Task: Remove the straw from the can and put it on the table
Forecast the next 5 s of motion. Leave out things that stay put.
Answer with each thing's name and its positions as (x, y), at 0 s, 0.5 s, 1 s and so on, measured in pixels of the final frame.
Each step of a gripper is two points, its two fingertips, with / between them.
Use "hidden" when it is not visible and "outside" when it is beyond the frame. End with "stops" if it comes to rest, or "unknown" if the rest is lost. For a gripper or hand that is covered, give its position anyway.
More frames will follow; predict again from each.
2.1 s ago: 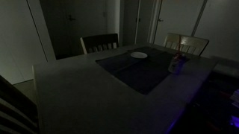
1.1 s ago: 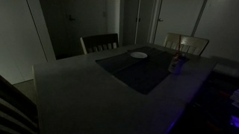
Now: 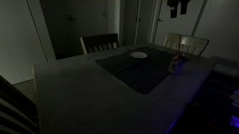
gripper: (182, 14)/(174, 17) (181, 16)/(173, 19) (179, 16)/(171, 18) (174, 21)/(165, 23) (173, 27)/(164, 30) (175, 31)/(166, 34) (178, 38)/(168, 41) (178, 40)/(169, 43) (176, 42)/(173, 43) (185, 39)/(180, 42) (188, 34)/(176, 40)

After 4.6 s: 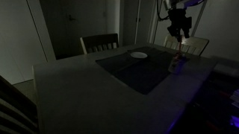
orange straw: (179, 53) (179, 53) (179, 53) (179, 53) (179, 53) (178, 53) (177, 52) (177, 50) (178, 46) (180, 43) (179, 40)
gripper: (186, 38)/(180, 41) (187, 33)/(175, 39) (188, 34)/(176, 40) (187, 38)/(174, 43) (185, 40)/(177, 43) (180, 41)/(179, 41) (180, 40)/(179, 41) (179, 37)/(178, 38) (181, 32)/(180, 32) (183, 29)/(182, 29) (182, 26)/(181, 27)

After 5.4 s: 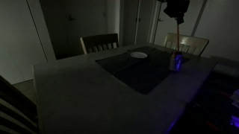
orange straw: (178, 38) (178, 34) (177, 32) (178, 29) (176, 27) (160, 26) (145, 36) (135, 46) (141, 59) (148, 71) (152, 79)
gripper: (181, 23)/(180, 24) (181, 19)/(180, 20) (181, 17)/(179, 18) (183, 13)/(181, 13) (182, 9)/(180, 10) (167, 9)/(165, 9) (142, 21)/(140, 21) (141, 36)/(140, 36) (151, 43)/(143, 43) (167, 30)/(152, 32) (177, 19)/(162, 20)

